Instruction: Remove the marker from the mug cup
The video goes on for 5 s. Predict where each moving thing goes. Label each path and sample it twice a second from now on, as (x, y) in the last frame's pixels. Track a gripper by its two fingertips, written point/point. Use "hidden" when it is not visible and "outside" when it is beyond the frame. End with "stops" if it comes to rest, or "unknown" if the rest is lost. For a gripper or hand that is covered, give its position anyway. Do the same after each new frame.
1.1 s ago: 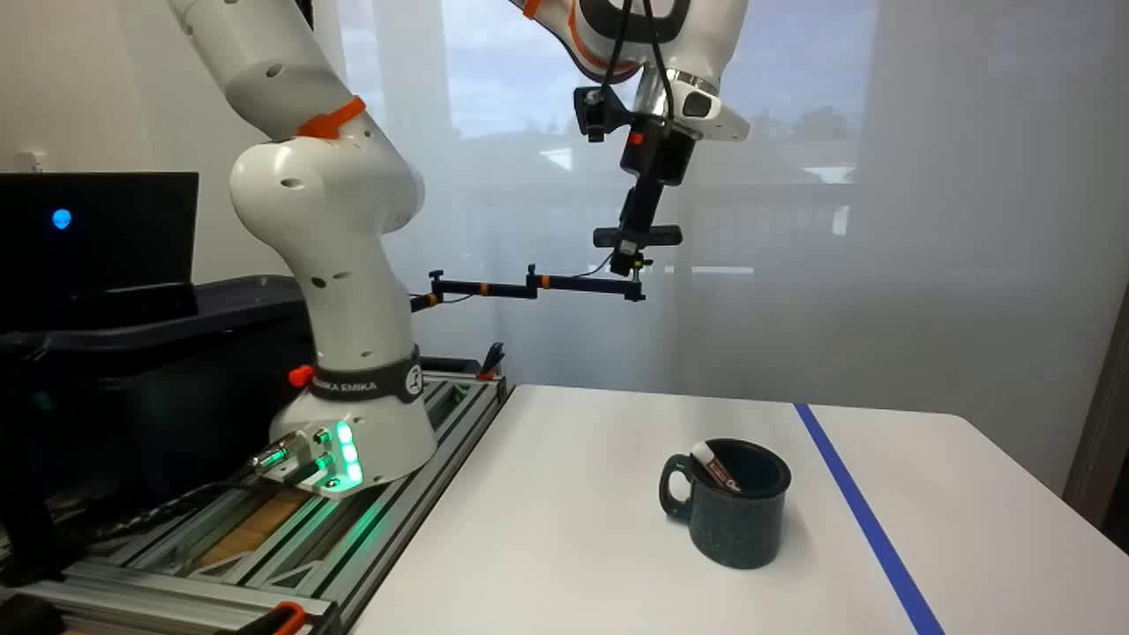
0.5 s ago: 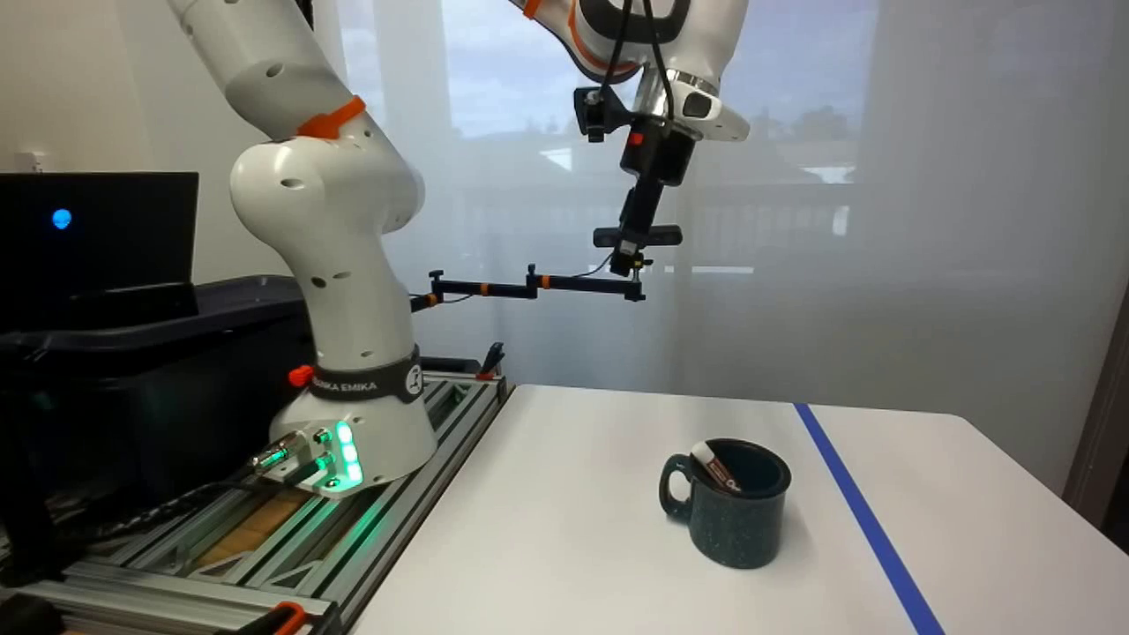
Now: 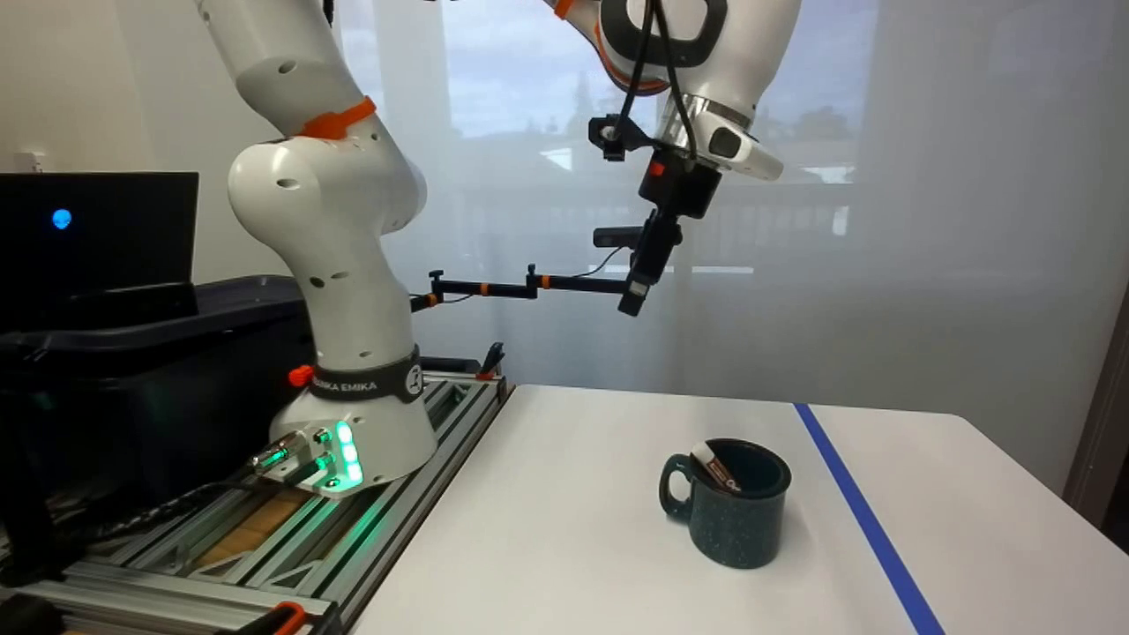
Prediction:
Expo marker with orange cap: (737, 492) (737, 492) (737, 492) (737, 492) (737, 492) (737, 492) (737, 492) (740, 475) (742, 456) (745, 445) (753, 553)
gripper: (628, 314)/(630, 296) (680, 367)/(682, 334) (687, 392)/(687, 353) (712, 422)/(706, 378) (718, 450)/(711, 413) (724, 459)/(718, 431) (721, 472)/(715, 446) (720, 476)/(717, 465) (725, 435)/(722, 425) (718, 430)/(721, 419) (714, 528)/(721, 515)

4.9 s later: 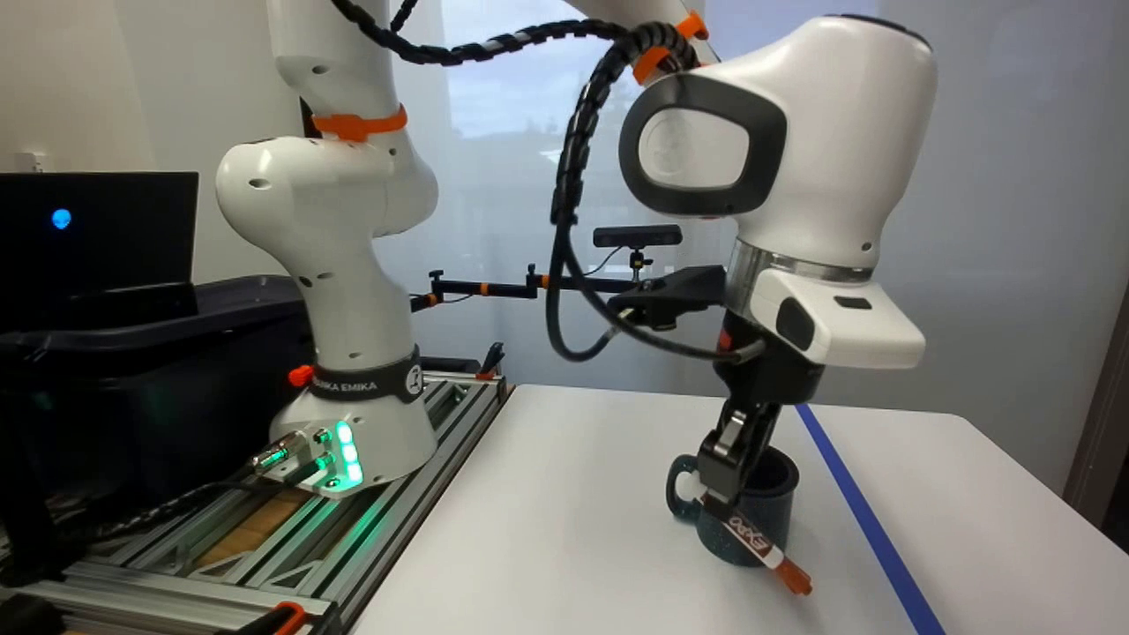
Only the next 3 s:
Expo marker with orange cap: (753, 542) (747, 623) (729, 633) stops
gripper: (715, 515)/(723, 503) (699, 589)/(707, 576) (689, 613)/(704, 590) (713, 593)/(742, 534) (736, 486)/(735, 441) (750, 436)/(734, 401) (749, 437)/(732, 401)

